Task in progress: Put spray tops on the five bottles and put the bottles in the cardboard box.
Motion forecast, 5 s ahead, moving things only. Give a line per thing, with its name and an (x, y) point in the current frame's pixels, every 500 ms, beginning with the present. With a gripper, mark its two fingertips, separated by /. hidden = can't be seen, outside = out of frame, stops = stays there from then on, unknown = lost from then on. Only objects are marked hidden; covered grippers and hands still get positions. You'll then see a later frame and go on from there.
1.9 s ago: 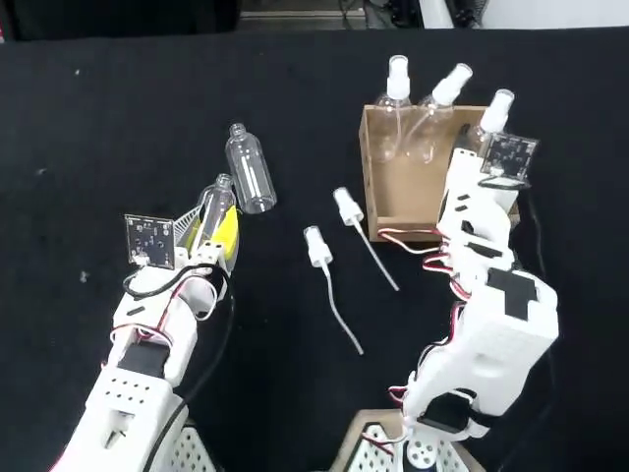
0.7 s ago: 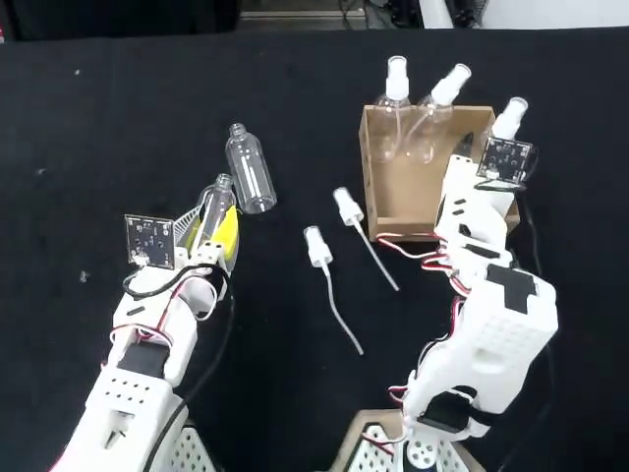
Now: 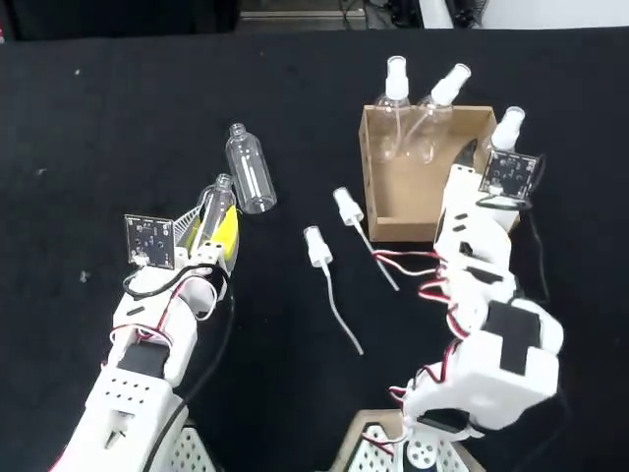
clear bottle with white spray top: (493, 153) (493, 153) (493, 153) (493, 153) (493, 153) (493, 153) (493, 153) (493, 153) (492, 146) (491, 142) (489, 139)
left gripper: (202, 205)/(235, 205) (202, 205)/(235, 205) (202, 205)/(235, 205) (202, 205)/(235, 205) (202, 205)/(235, 205) (202, 205)/(235, 205) (202, 205)/(235, 205) (202, 205)/(235, 205) (188, 203)/(220, 201) stops
right gripper: (477, 139)/(543, 154) (474, 137)/(540, 153) (478, 147)/(539, 161) (499, 172)/(530, 178) (497, 178)/(526, 183) (492, 185)/(519, 189) (487, 189)/(515, 193) (487, 180)/(515, 183) (485, 178)/(512, 181) (485, 175)/(511, 179) (485, 172)/(511, 176)

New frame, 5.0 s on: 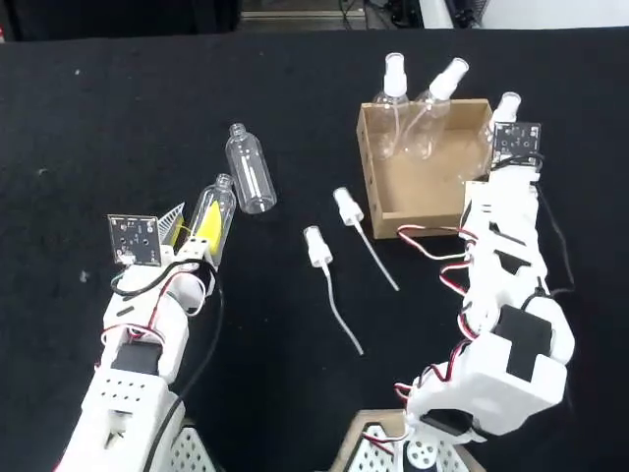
clear bottle with white spray top: (489, 139) (489, 139) (489, 138) (486, 132) (484, 128) (482, 123) (480, 119) (478, 114) (477, 112) stops
right gripper: (485, 172)/(511, 176) (487, 170)/(514, 174) (489, 163)/(516, 168) (488, 157)/(514, 162) (487, 152)/(512, 157) (485, 147)/(510, 152) (483, 142)/(508, 147) (482, 138)/(507, 143) (483, 134)/(508, 139) stops

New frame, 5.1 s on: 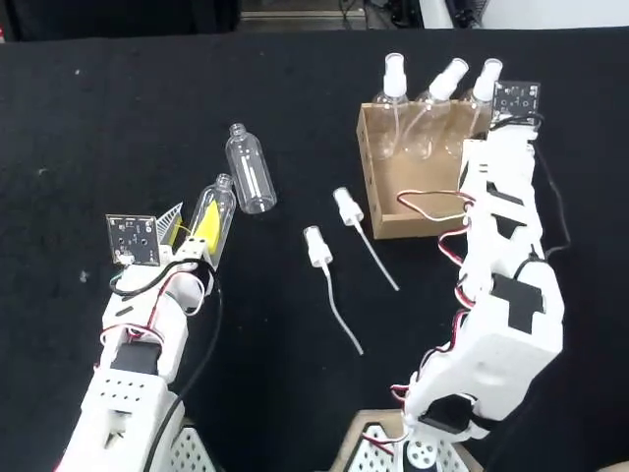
clear plastic bottle: (212, 222) (212, 222) (212, 222) (212, 222) (212, 222) (212, 222) (211, 224) (219, 231) (241, 246) (263, 262) (274, 279)
left gripper: (182, 203)/(214, 201) (182, 203)/(214, 201) (182, 203)/(214, 201) (181, 203)/(214, 201) (175, 203)/(206, 202) (147, 205)/(178, 197) (107, 205)/(134, 189) (81, 206)/(106, 185) (76, 208)/(100, 186) (70, 209)/(94, 188) (69, 209)/(92, 188)
right gripper: (480, 132)/(505, 137) (482, 138)/(509, 143) (442, 164)/(469, 164) (375, 197)/(402, 190) (319, 209)/(346, 199) (289, 229)/(319, 217) (236, 231)/(273, 223) (211, 238)/(252, 231) (228, 252)/(268, 243) (245, 267)/(284, 255) (254, 282)/(291, 268)

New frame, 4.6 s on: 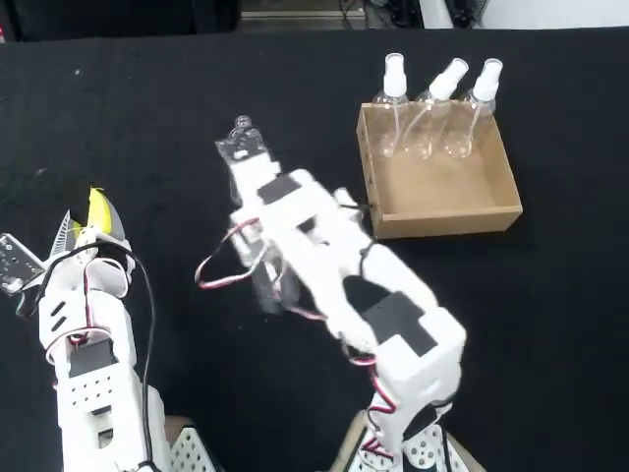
clear plastic bottle: (267, 265) (275, 283) (283, 300) (291, 317) (295, 310) (302, 306) (319, 288) (356, 216) (388, 213) stops
left gripper: (69, 209)/(92, 188) (69, 209)/(92, 188) (69, 209)/(92, 188) (69, 209)/(92, 188) (63, 212)/(86, 189) (58, 213)/(81, 191) (75, 212)/(99, 192) (172, 218)/(198, 212) (268, 252)/(288, 250) (313, 266)/(332, 251) (322, 261)/(342, 242)
right gripper: (249, 269)/(287, 258) (255, 285)/(292, 271) (261, 301)/(296, 284) (267, 317)/(301, 297) (274, 312)/(306, 292) (281, 309)/(312, 288) (298, 287)/(329, 268) (335, 213)/(374, 202) (362, 210)/(408, 203) (365, 210)/(413, 206) (365, 210)/(414, 206)

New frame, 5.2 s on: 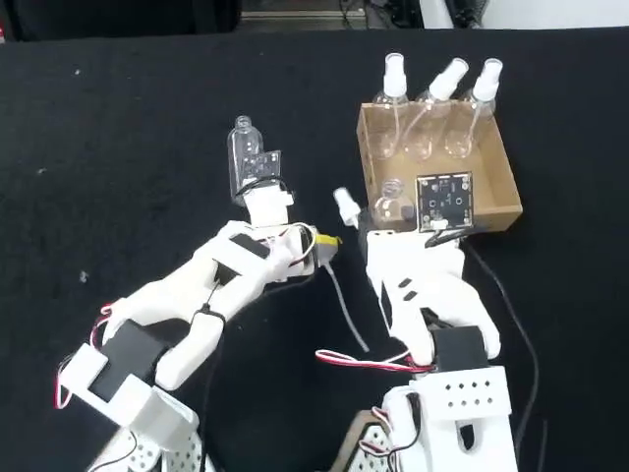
clear plastic bottle: (392, 214) (393, 215) (393, 215) (394, 215) (406, 214) stops
white spray top with tube: (332, 278) (298, 289) (263, 300) (229, 311) (229, 311) (221, 302) (177, 280) (141, 291) (149, 303) (151, 300) (143, 283)
left gripper: (320, 259)/(340, 241) (287, 270)/(304, 257) (254, 281)/(268, 273) (220, 292)/(232, 289) (248, 292)/(269, 311) (241, 289)/(262, 308) (188, 273)/(207, 270) (149, 272)/(170, 276) (154, 277)/(177, 287) (157, 276)/(184, 287) (153, 273)/(172, 282)
right gripper: (365, 210)/(414, 206) (365, 211)/(414, 206) (366, 211)/(415, 206) (367, 211)/(416, 206) (378, 208)/(427, 206) stops

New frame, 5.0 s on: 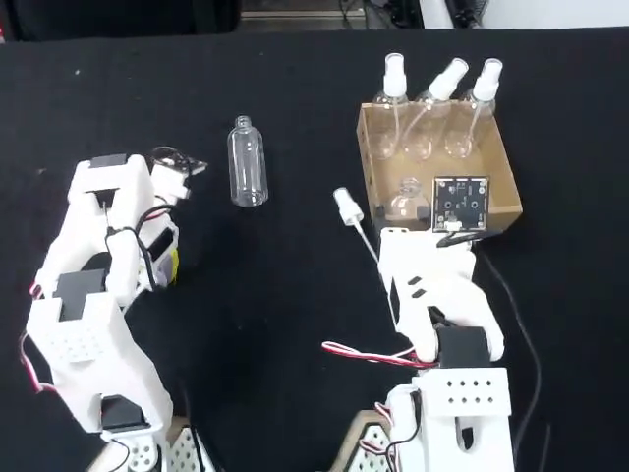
clear plastic bottle: (407, 212) (365, 225) (349, 238) (333, 252) (322, 261) (323, 259) (324, 258) (327, 254) (342, 245) (353, 240) (353, 240)
white spray top with tube: (143, 283) (181, 244) (211, 190) (241, 137) (284, 116) (300, 131) (314, 144) (315, 146) (341, 161) (353, 167) (354, 196)
left gripper: (153, 273)/(172, 282) (193, 224)/(208, 224) (210, 162)/(236, 164) (227, 100)/(264, 104) (263, 74)/(307, 82) (283, 88)/(325, 99) (298, 100)/(340, 113) (300, 102)/(343, 115) (334, 120)/(371, 135) (347, 128)/(381, 143) (349, 153)/(395, 176)
right gripper: (379, 206)/(429, 206) (335, 225)/(383, 210) (319, 236)/(366, 220) (302, 247)/(349, 229) (291, 254)/(338, 235) (291, 253)/(339, 233) (292, 251)/(340, 232) (295, 248)/(343, 229) (313, 236)/(362, 222) (325, 229)/(374, 217) (325, 229)/(374, 217)

